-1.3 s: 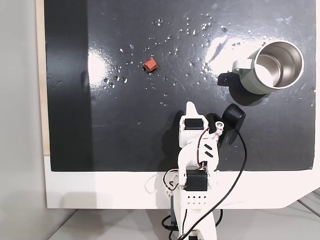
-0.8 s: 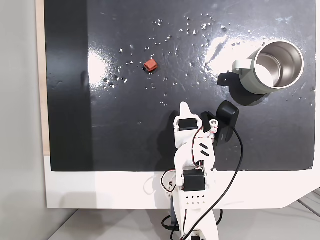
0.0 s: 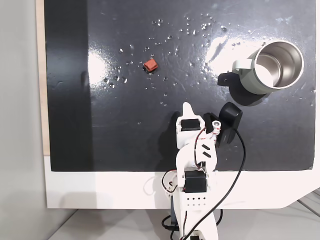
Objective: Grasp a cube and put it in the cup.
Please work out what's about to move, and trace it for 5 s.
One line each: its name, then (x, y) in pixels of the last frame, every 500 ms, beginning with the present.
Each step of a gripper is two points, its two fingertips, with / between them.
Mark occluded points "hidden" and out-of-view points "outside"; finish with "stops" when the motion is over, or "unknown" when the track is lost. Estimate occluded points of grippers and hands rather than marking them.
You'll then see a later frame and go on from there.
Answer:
gripper: (188, 104)/(188, 104) (183, 93)/(183, 93) (172, 76)/(172, 76) (160, 67)/(160, 67) (150, 68)/(150, 68) (140, 74)/(140, 74) (141, 71)/(139, 67) (144, 69)/(135, 48) (152, 67)/(145, 47) (155, 70)/(148, 51) (156, 72)/(150, 54)

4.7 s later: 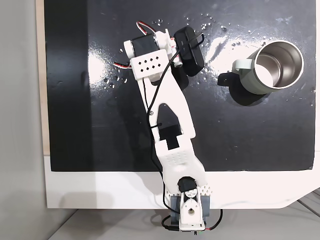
small red cube: hidden hidden hidden hidden hidden hidden hidden (241, 45) (273, 66) (278, 76) (274, 73)
gripper: (155, 71)/(149, 52) (156, 72)/(151, 56) (156, 71)/(152, 58) (156, 70)/(153, 63) (151, 58)/(149, 49) (150, 46)/(147, 35) (174, 42)/(173, 30) (251, 50)/(256, 39) (278, 72)/(284, 62) (281, 82)/(286, 74) (280, 81)/(290, 65)

